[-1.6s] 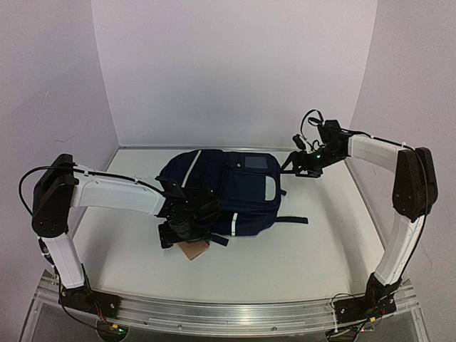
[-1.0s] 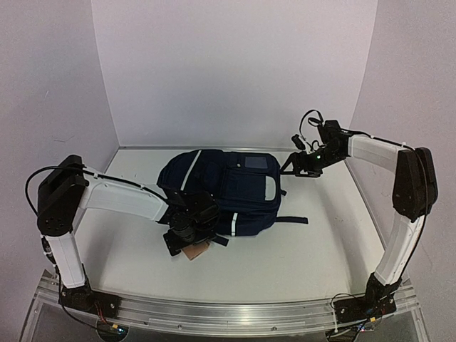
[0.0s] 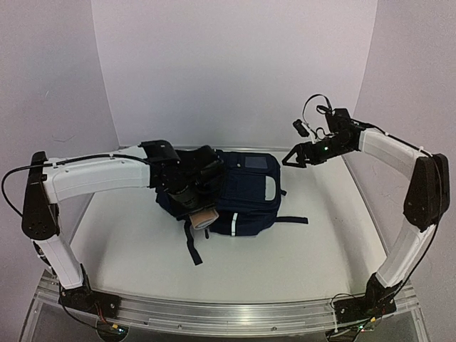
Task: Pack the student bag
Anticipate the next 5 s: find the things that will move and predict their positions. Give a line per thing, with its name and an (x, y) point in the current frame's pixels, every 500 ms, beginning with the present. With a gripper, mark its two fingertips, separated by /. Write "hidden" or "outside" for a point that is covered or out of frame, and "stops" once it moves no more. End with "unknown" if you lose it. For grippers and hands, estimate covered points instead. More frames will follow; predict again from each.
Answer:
tan leather wallet: (202, 214) (221, 213) (240, 212) (259, 210) (264, 210) (256, 203) (252, 185) (257, 191) (242, 177) (212, 163) (207, 169)
robot's left gripper: (189, 214)/(208, 206) (235, 195)/(252, 196) (259, 206)/(273, 206) (265, 212)/(278, 210) (263, 217)/(276, 215) (248, 197)/(273, 196) (214, 157)/(235, 158) (234, 184)/(248, 188) (236, 180)/(238, 180) (200, 165)/(203, 164) (193, 170)/(196, 168)
robot's right gripper: (283, 163)/(297, 161) (299, 178)/(297, 151) (294, 210)/(284, 177) (287, 207)/(278, 172) (282, 213)/(273, 192) (273, 193)/(272, 191) (266, 186)/(266, 184) (271, 190)/(271, 189) (268, 181)/(268, 177) (258, 172)/(269, 171) (260, 199)/(270, 195)

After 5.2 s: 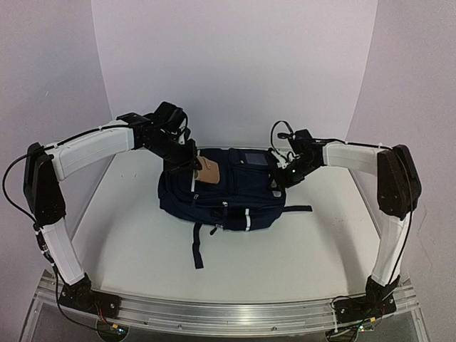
tan leather wallet: (207, 170) (210, 171) (210, 172) (210, 172) (220, 169) (229, 172) (226, 161) (229, 173) (238, 177) (240, 178) (240, 180)
robot's left gripper: (196, 170)/(200, 169) (202, 173)/(205, 171) (201, 173)/(204, 172) (202, 173)/(205, 171) (211, 170)/(213, 168) (219, 174)/(221, 172) (212, 161)/(214, 159) (218, 176)/(221, 174) (229, 180)/(231, 178) (233, 181)/(238, 176) (223, 185)/(232, 180)
robot's right gripper: (270, 188)/(279, 184) (253, 170)/(265, 165) (233, 181)/(245, 176) (240, 175)/(240, 175) (243, 168)/(243, 168) (246, 169)/(246, 169) (246, 169)/(246, 169) (246, 168)/(246, 168) (246, 169)/(246, 169) (246, 166)/(246, 166) (280, 144)/(294, 148)

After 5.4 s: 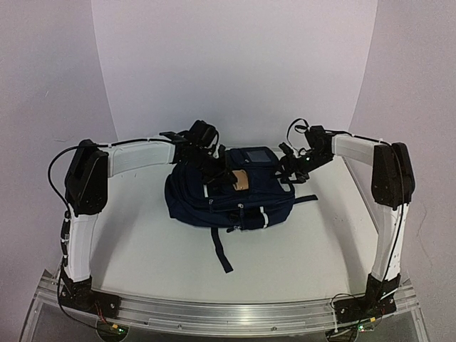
robot's left gripper: (235, 182)/(236, 181) (241, 182)/(242, 181) (241, 182)/(242, 181) (244, 179)/(245, 179) (238, 186)/(238, 186) (245, 185)/(249, 182) (208, 169)/(225, 161) (195, 186)/(213, 178) (208, 186)/(218, 181) (221, 178)/(222, 177) (228, 177)/(229, 176)
robot's right gripper: (271, 177)/(281, 182) (271, 174)/(279, 182) (285, 173)/(295, 180) (275, 183)/(284, 189) (272, 186)/(280, 196) (270, 187)/(278, 197) (268, 189)/(278, 198) (273, 165)/(287, 169) (254, 159)/(258, 162) (241, 187)/(241, 187) (241, 172)/(250, 178)

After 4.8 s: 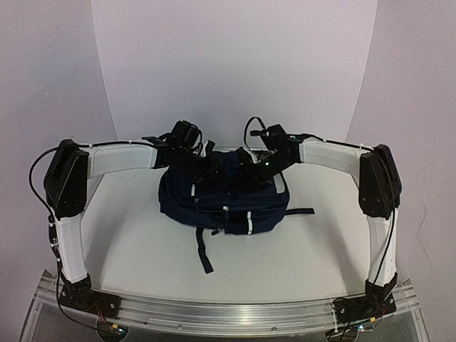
navy blue backpack: (224, 192) (225, 192) (229, 190) (229, 190) (230, 190) (230, 190) (228, 190) (239, 200) (240, 202) stops
robot's left gripper: (227, 178)/(228, 178) (232, 176)/(233, 176) (244, 185)/(253, 180) (250, 182)/(262, 176) (241, 175)/(261, 164) (183, 146)/(204, 136) (183, 175)/(202, 169) (197, 214)/(220, 210) (181, 187)/(203, 178) (201, 213)/(223, 204) (180, 174)/(203, 162)
robot's right gripper: (232, 186)/(241, 189) (277, 144)/(286, 152) (288, 177)/(300, 187) (286, 183)/(298, 194) (288, 182)/(301, 196) (269, 184)/(285, 194) (269, 192)/(287, 202) (269, 156)/(285, 163) (284, 171)/(298, 180) (266, 189)/(280, 195) (296, 147)/(311, 151)

